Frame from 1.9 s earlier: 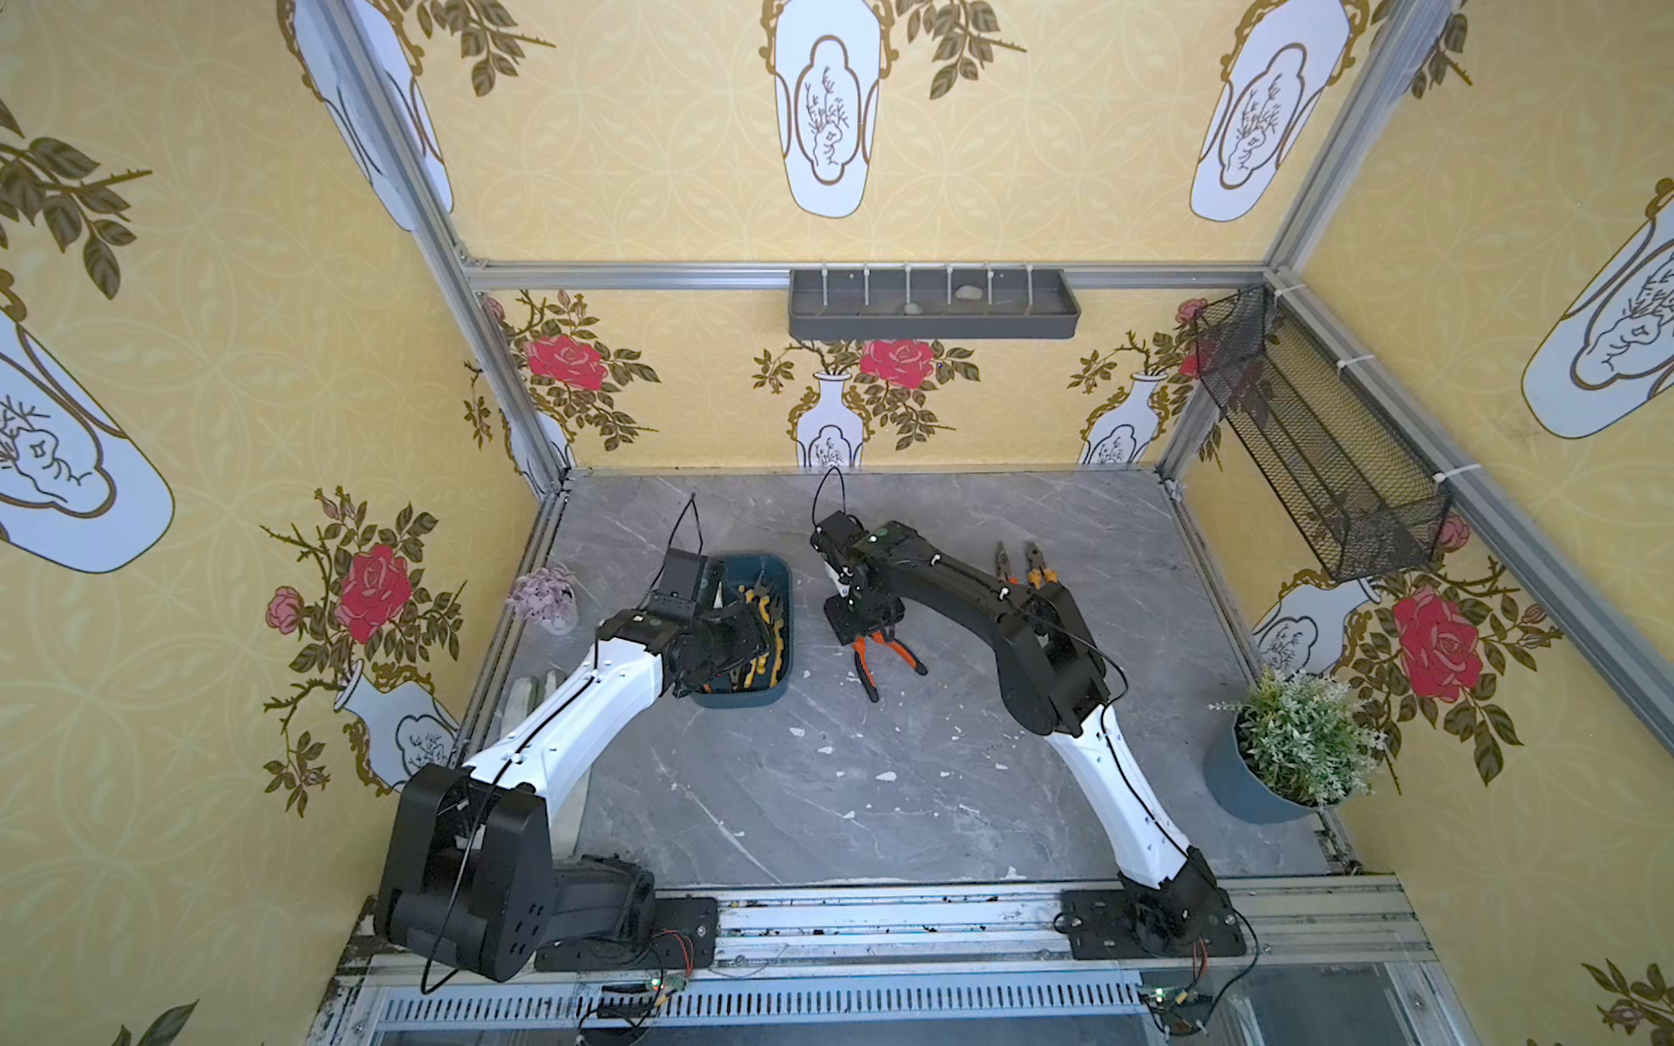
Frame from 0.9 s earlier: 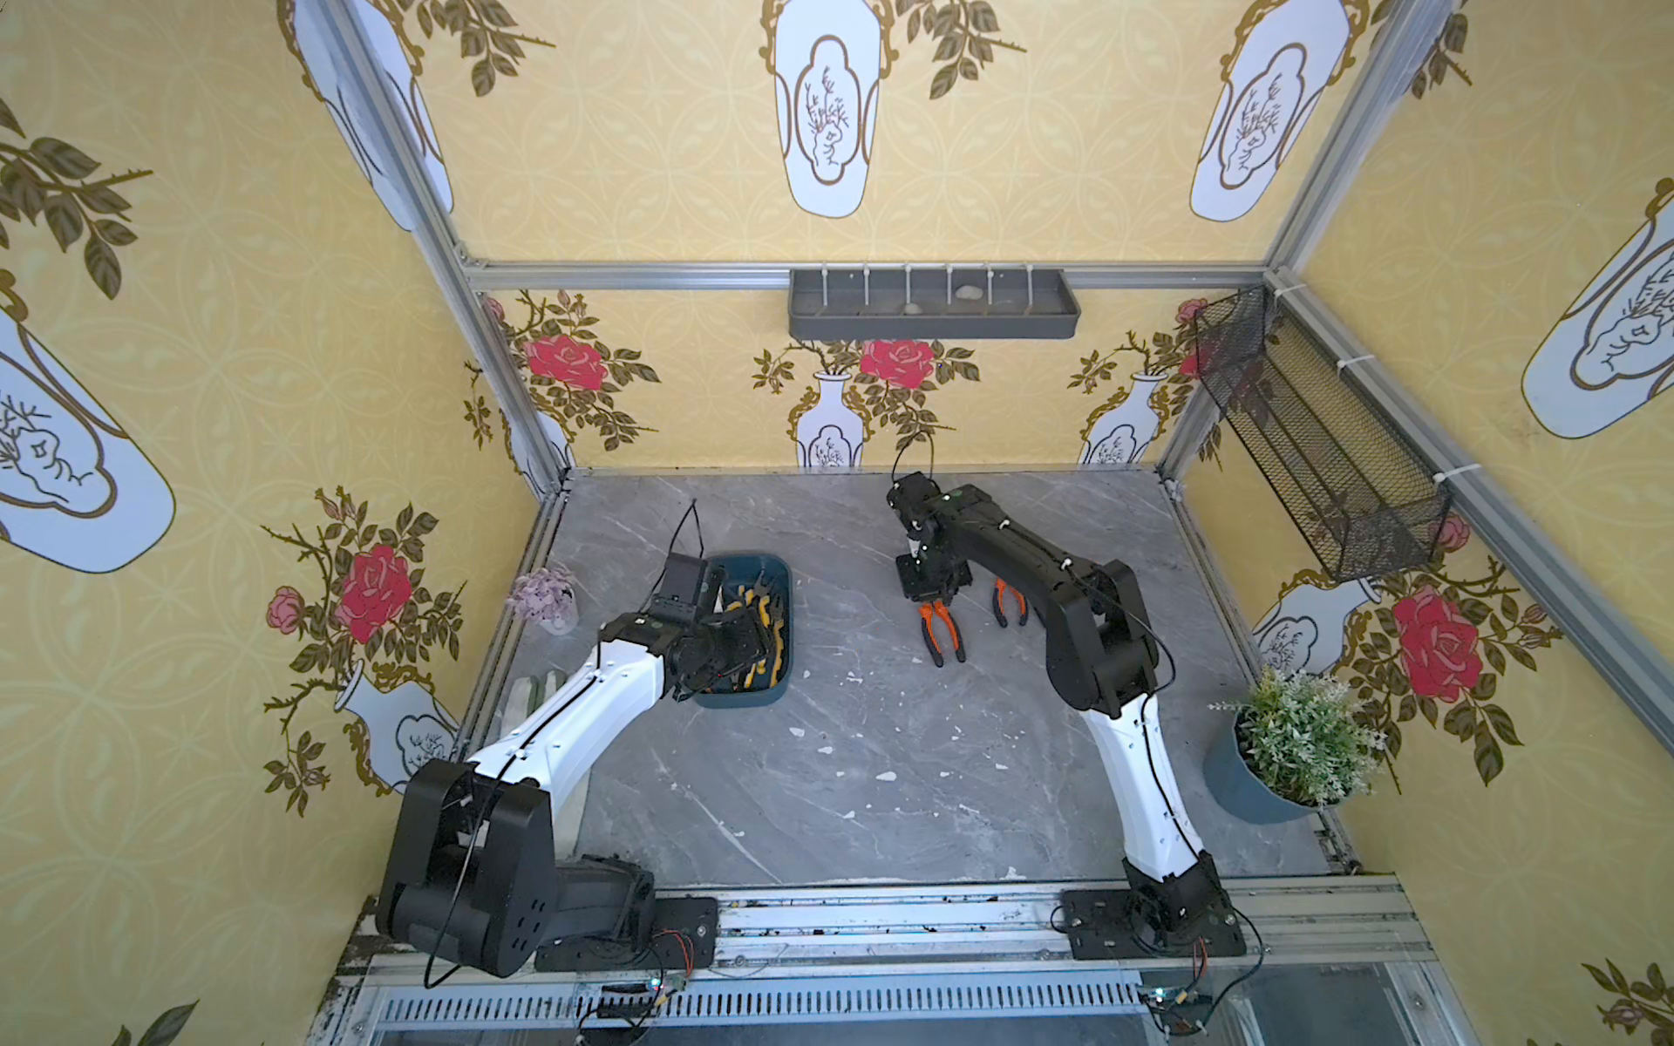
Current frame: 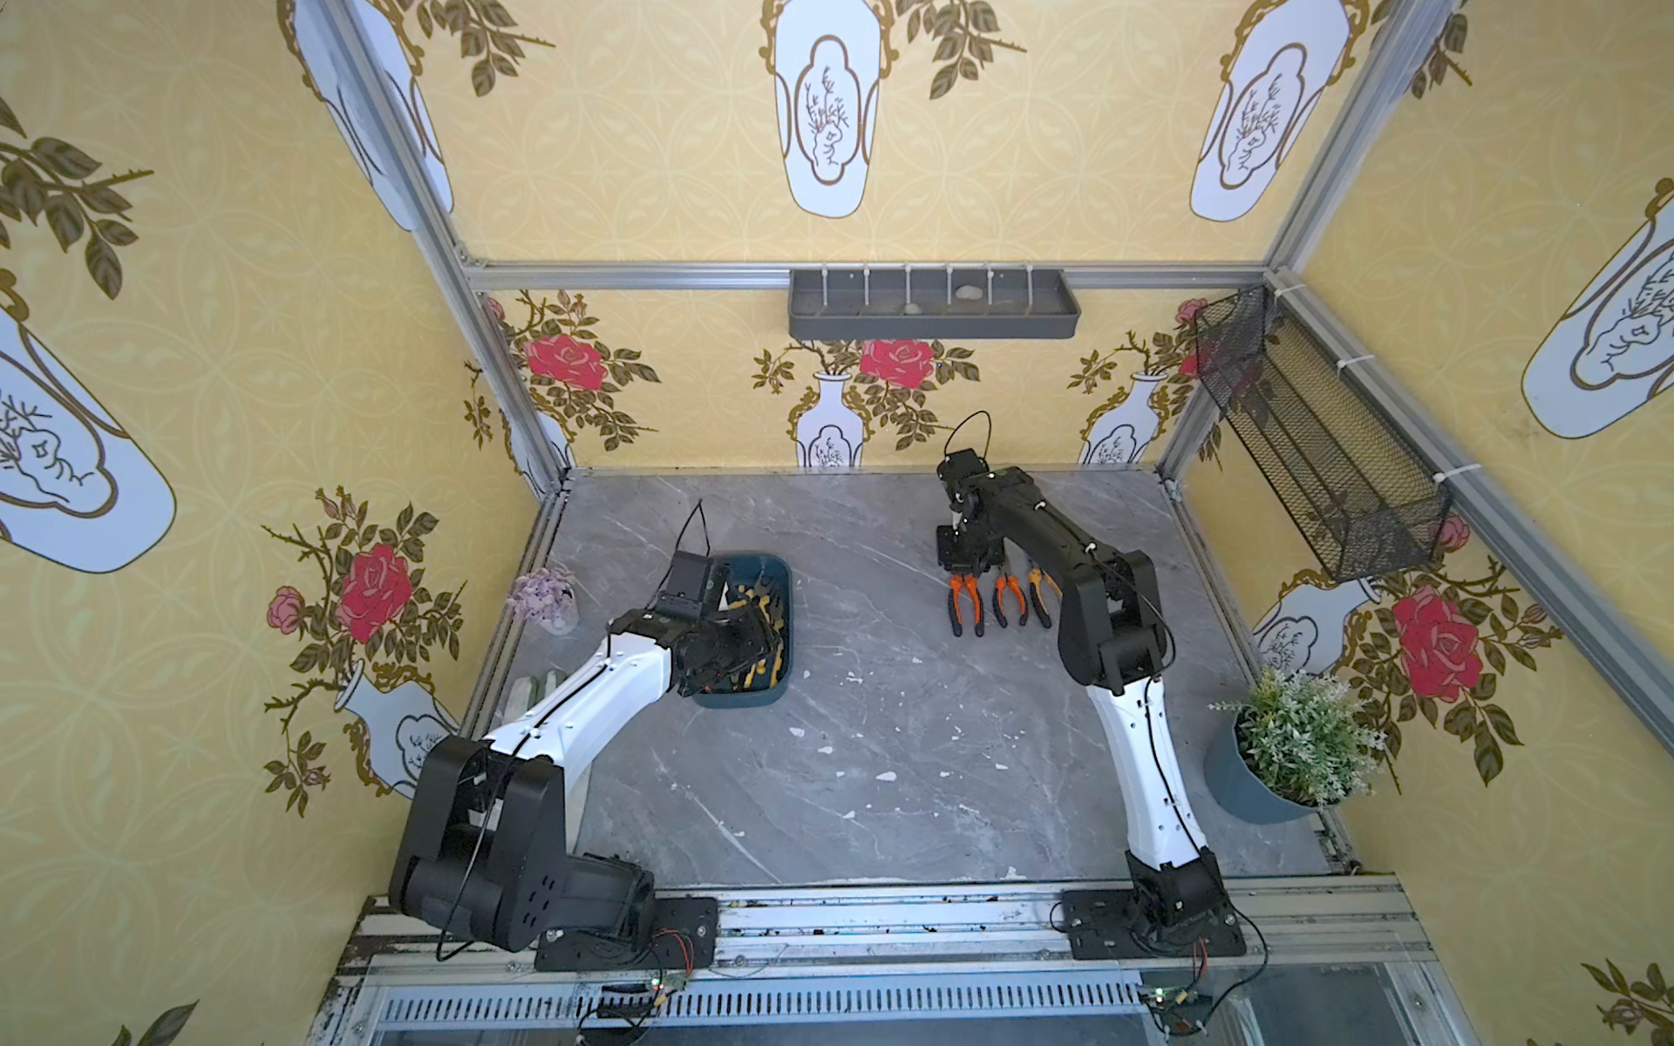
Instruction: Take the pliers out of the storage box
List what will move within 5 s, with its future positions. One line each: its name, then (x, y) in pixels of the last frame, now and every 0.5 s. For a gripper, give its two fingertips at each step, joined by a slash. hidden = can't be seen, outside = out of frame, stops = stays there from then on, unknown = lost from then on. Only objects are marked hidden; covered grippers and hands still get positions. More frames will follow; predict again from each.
robot's left gripper: (742, 659)/(778, 639) (743, 660)/(778, 641) (744, 662)/(779, 643) (744, 661)/(780, 642) (739, 661)/(776, 641) (708, 612)/(738, 608) (701, 610)/(725, 618) (712, 625)/(731, 631) (716, 626)/(726, 629) (712, 627)/(718, 628) (735, 631)/(742, 633)
robot's right gripper: (954, 561)/(963, 561) (956, 563)/(965, 563) (958, 558)/(967, 558) (947, 557)/(977, 557) (954, 491)/(993, 490) (941, 562)/(985, 558) (962, 598)/(1006, 598) (967, 603)/(1010, 603) (968, 608)/(1011, 609) (967, 610)/(1009, 612) (914, 588)/(956, 587)

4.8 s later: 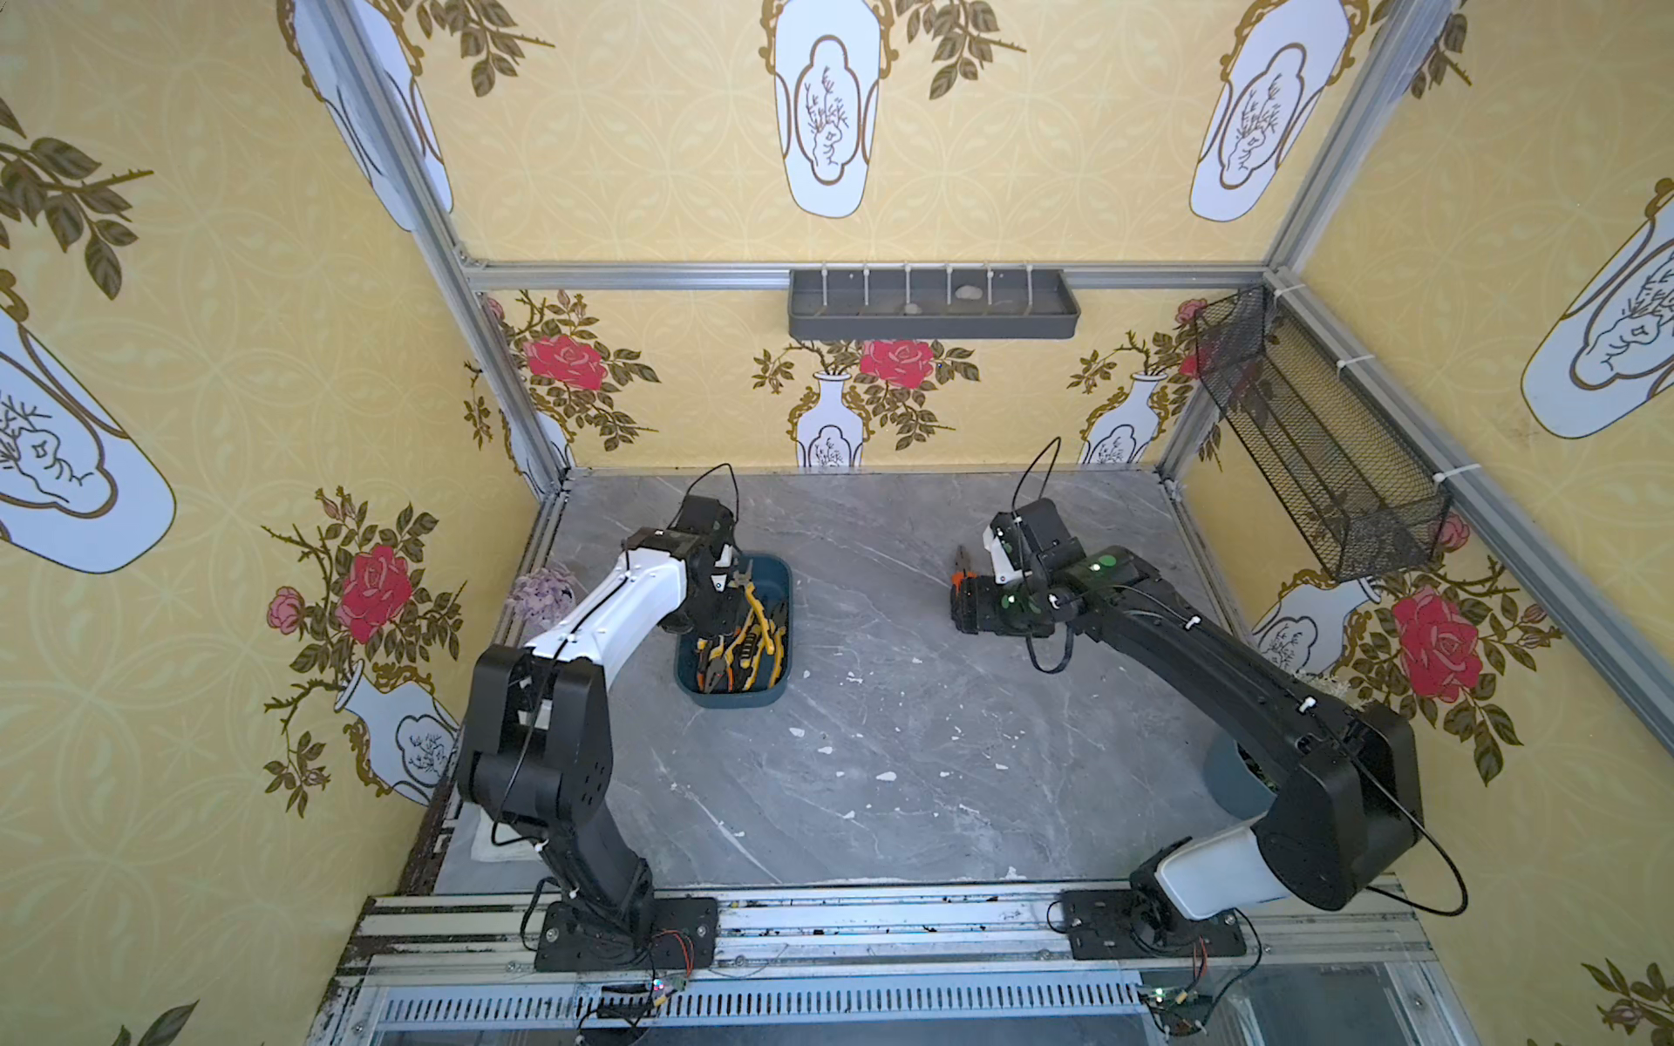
yellow long-nose pliers: (753, 617) (779, 619) (806, 621) (821, 620) (821, 615) (821, 610) (816, 609) (812, 610) (816, 607) (818, 607) (829, 600)
robot's left gripper: (709, 628)/(716, 630) (763, 633)/(770, 636) (770, 628)/(778, 630) (770, 631)/(778, 633) (769, 632)/(777, 634) (769, 630)/(777, 632) (781, 626)/(788, 629) (778, 634)/(786, 637) (784, 633)/(792, 635) (787, 631)/(795, 633) (774, 624)/(811, 636)
robot's right gripper: (955, 613)/(997, 614) (834, 545)/(880, 551) (795, 557)/(836, 568) (794, 565)/(823, 571) (790, 566)/(824, 571) (789, 563)/(819, 570) (817, 538)/(847, 548) (807, 523)/(836, 535) (800, 557)/(823, 565) (814, 568)/(829, 573) (822, 570)/(835, 574)

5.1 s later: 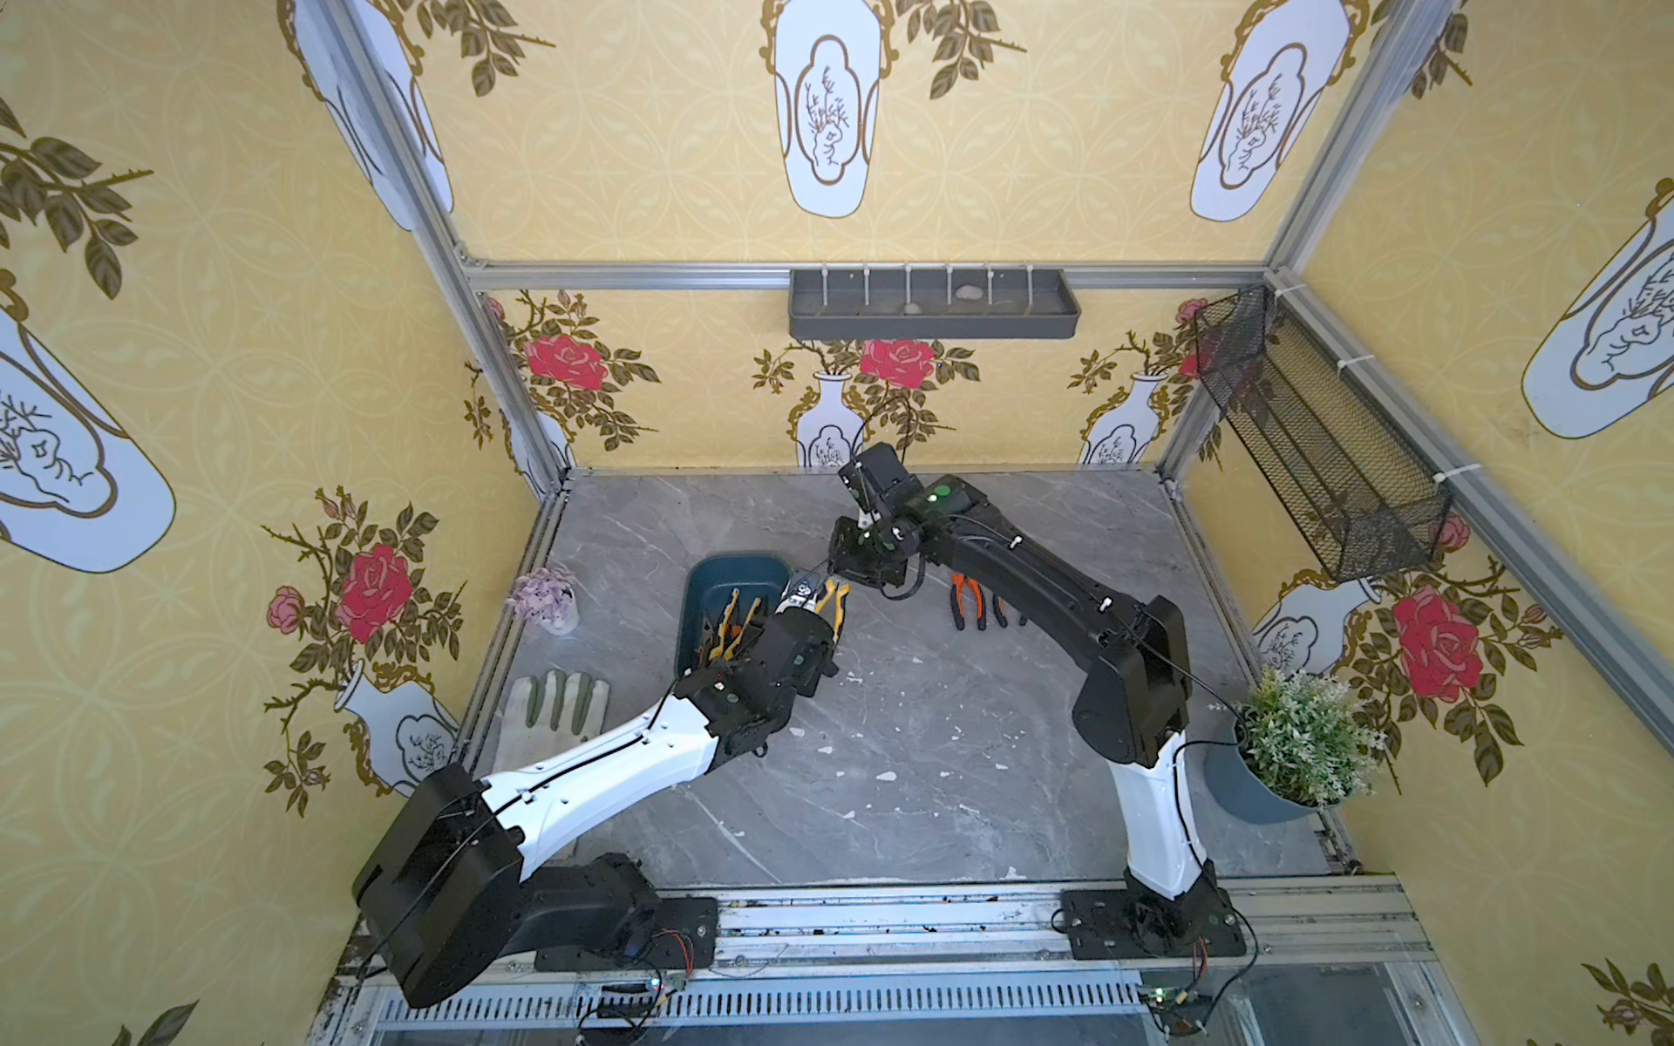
yellow long-nose pliers: (832, 599) (931, 604) (923, 596) stops
robot's left gripper: (773, 623)/(811, 635) (769, 624)/(811, 636) (768, 621)/(809, 632) (770, 622)/(809, 632) (770, 622)/(809, 633) (772, 623)/(811, 634) (773, 623)/(811, 634) (773, 623)/(811, 634) (715, 587)/(746, 586) (715, 639)/(741, 642) (727, 650)/(760, 655)
robot's right gripper: (832, 561)/(845, 566) (934, 553)/(947, 557) (921, 546)/(933, 547) (923, 557)/(935, 558) (911, 547)/(922, 549) (908, 549)/(920, 549) (911, 551)/(923, 552) (906, 547)/(931, 549) (924, 448)/(965, 450) (955, 584)/(996, 584) (969, 624)/(1010, 625)

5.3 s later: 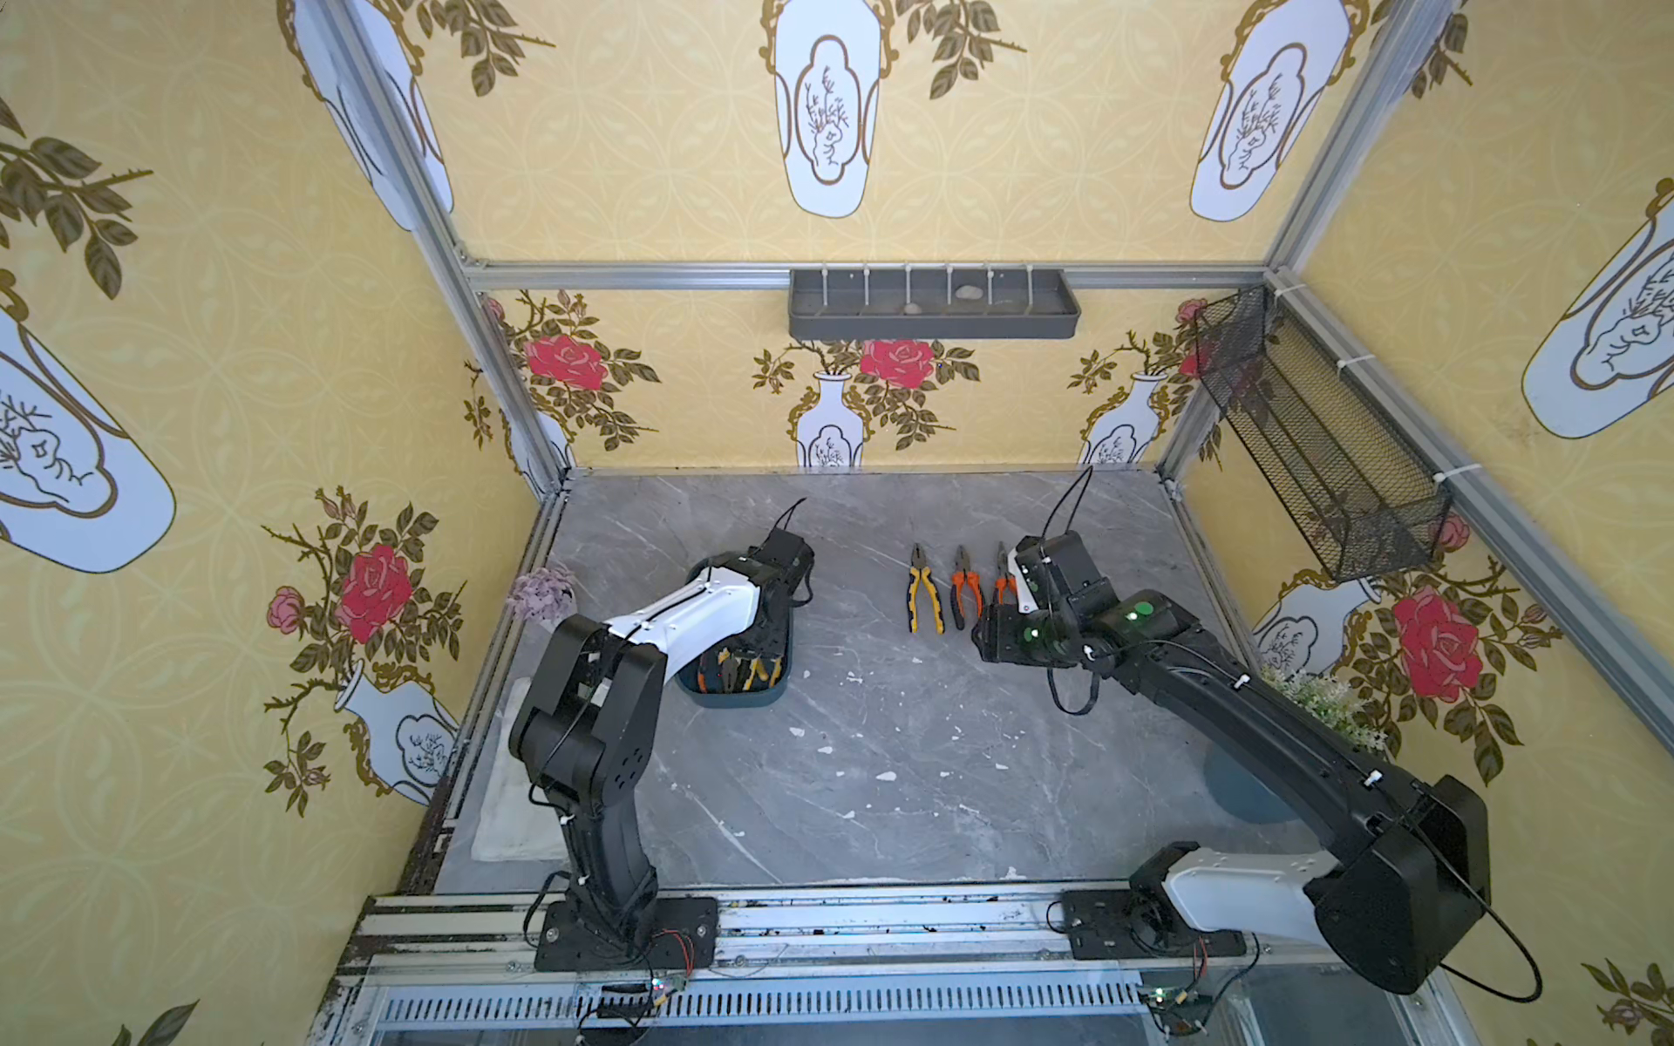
yellow pliers with black jaws: (753, 643) (753, 643) (753, 643) (753, 643) (754, 640) (762, 621) (782, 599) (819, 615) (823, 613) (810, 622) (846, 585)
robot's left gripper: (723, 640)/(757, 644) (727, 626)/(759, 629) (749, 633)/(778, 636) (756, 645)/(771, 646) (748, 643)/(756, 644) (719, 614)/(727, 615) (768, 621)/(776, 621) (798, 636)/(804, 637) (803, 635)/(809, 635) (804, 633)/(815, 633) (787, 640)/(819, 645)
robot's right gripper: (975, 635)/(1016, 637) (976, 643)/(1017, 646) (977, 643)/(1019, 646) (982, 644)/(1023, 647) (981, 644)/(1021, 647) (955, 651)/(996, 652) (876, 617)/(911, 618) (812, 582)/(845, 579) (792, 583)/(822, 578) (795, 580)/(809, 578) (836, 539)/(854, 538)

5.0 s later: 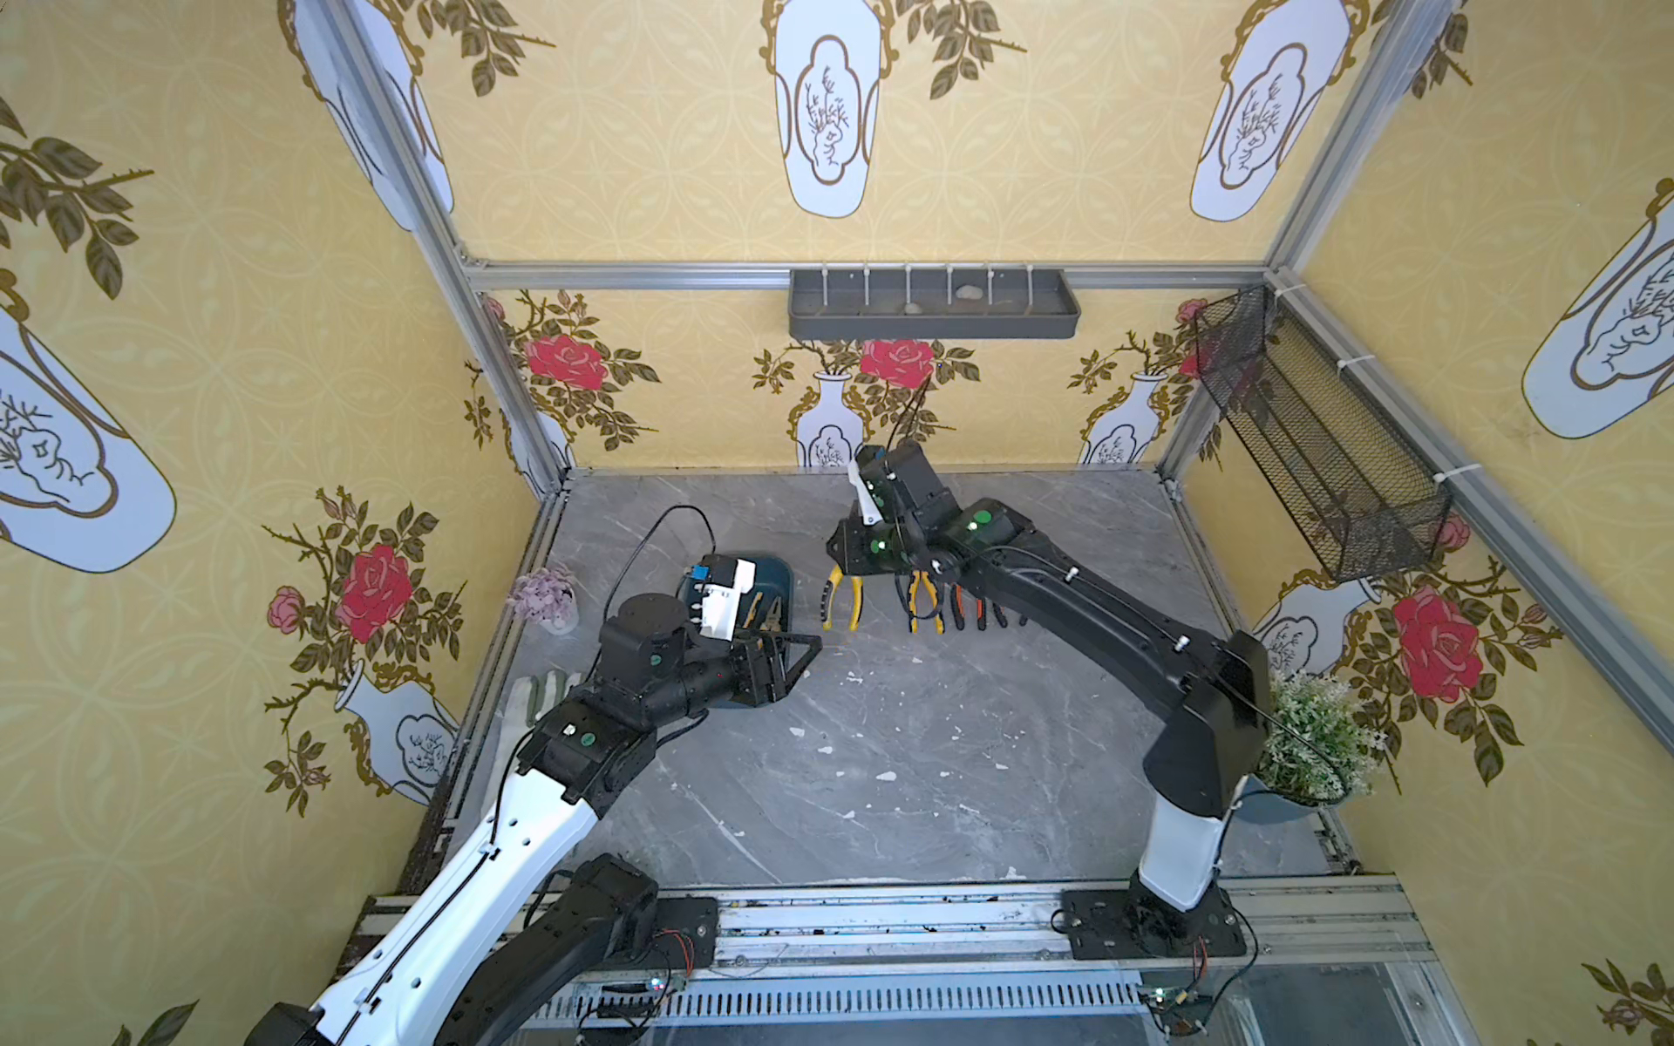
yellow pliers with black jaws: (842, 586) (869, 581) stops
robot's left gripper: (788, 638)/(820, 643) (793, 668)/(824, 670) (802, 669)/(833, 670) (806, 665)/(837, 666) (805, 664)/(836, 667) (805, 663)/(835, 666) (790, 659)/(829, 659) (720, 630)/(755, 620) (716, 627)/(760, 622) (722, 620)/(749, 623) (706, 605)/(737, 604)
robot's right gripper: (833, 542)/(850, 541) (860, 554)/(876, 551) (863, 553)/(878, 550) (865, 563)/(880, 561) (863, 565)/(881, 562) (863, 568)/(883, 566) (864, 502)/(899, 497) (901, 562)/(941, 554) (947, 616)/(987, 611) (956, 624)/(995, 621) (954, 628)/(994, 625)

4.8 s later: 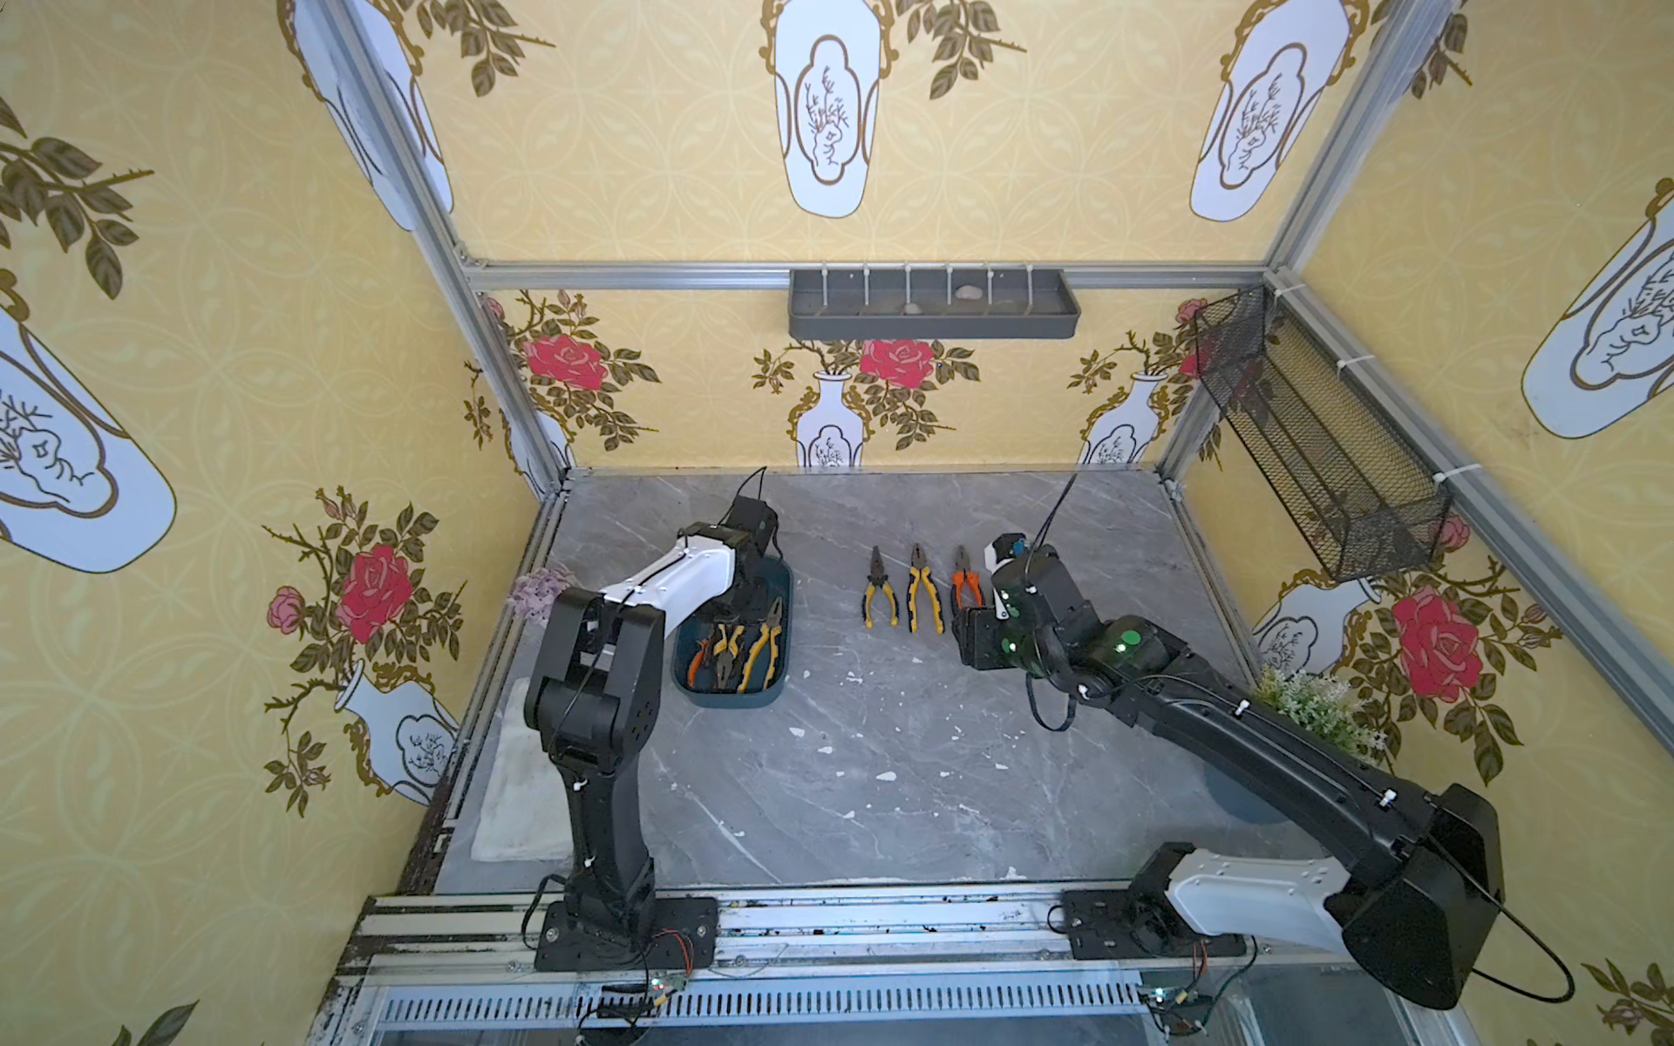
yellow and black combination pliers: (725, 649) (691, 662) stops
robot's left gripper: (717, 615)/(745, 617) (665, 635)/(695, 626) (662, 641)/(685, 617) (656, 649)/(664, 618) (652, 674)/(663, 635) (633, 650)/(648, 604) (695, 530)/(740, 530) (743, 572)/(756, 609) (717, 613)/(717, 652) (707, 614)/(708, 648) (705, 626)/(707, 656)
robot's right gripper: (956, 626)/(995, 622) (954, 632)/(993, 629) (949, 640)/(987, 637) (943, 648)/(980, 645) (946, 652)/(983, 649) (947, 651)/(984, 648) (943, 647)/(981, 645) (930, 644)/(968, 640) (918, 649)/(956, 644) (922, 660)/(960, 656) (923, 667)/(961, 662)

